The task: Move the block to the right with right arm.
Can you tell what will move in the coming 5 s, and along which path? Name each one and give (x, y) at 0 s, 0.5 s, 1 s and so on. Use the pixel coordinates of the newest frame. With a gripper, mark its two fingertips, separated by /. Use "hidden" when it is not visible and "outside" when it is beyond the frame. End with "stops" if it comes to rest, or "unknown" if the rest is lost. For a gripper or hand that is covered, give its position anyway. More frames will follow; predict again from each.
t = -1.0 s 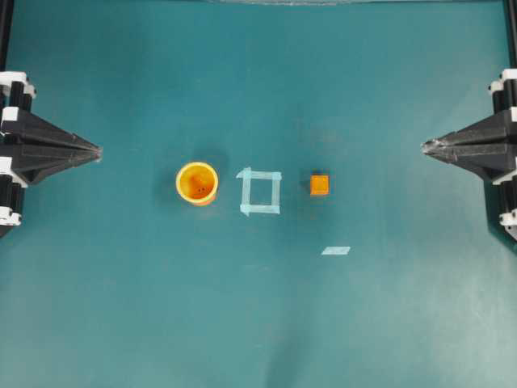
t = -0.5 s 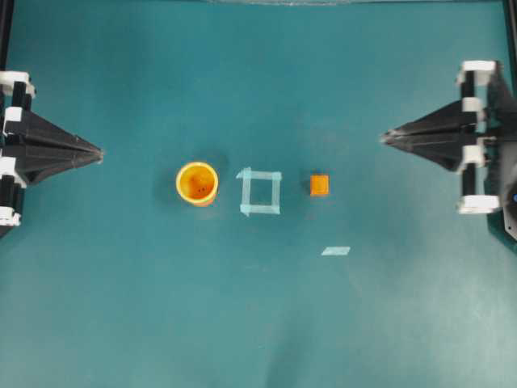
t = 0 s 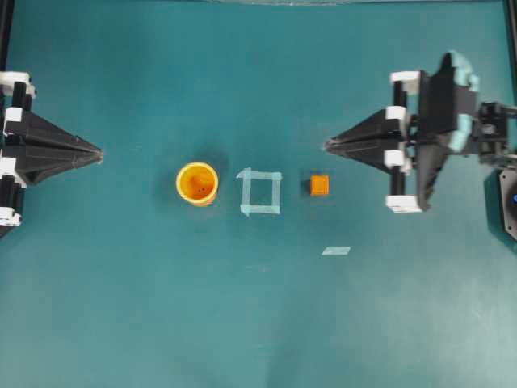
orange block: (320, 185) (320, 185) (320, 185) (320, 185) (320, 179) (325, 167) (346, 157) (395, 159) (446, 166) (470, 167) (476, 162)
left gripper: (103, 153)/(103, 158) (103, 153)/(103, 158) (101, 153)/(101, 158) (100, 154)/(100, 158) (94, 153)/(94, 158) stops
right gripper: (325, 144)/(325, 148) (327, 157)/(326, 173) (327, 166)/(326, 191) (318, 170)/(317, 195) (317, 167)/(315, 188) (322, 153)/(319, 177) (345, 142)/(342, 169) (397, 142)/(392, 171) (448, 149)/(444, 177) (473, 150)/(469, 178) (479, 146)/(475, 173)

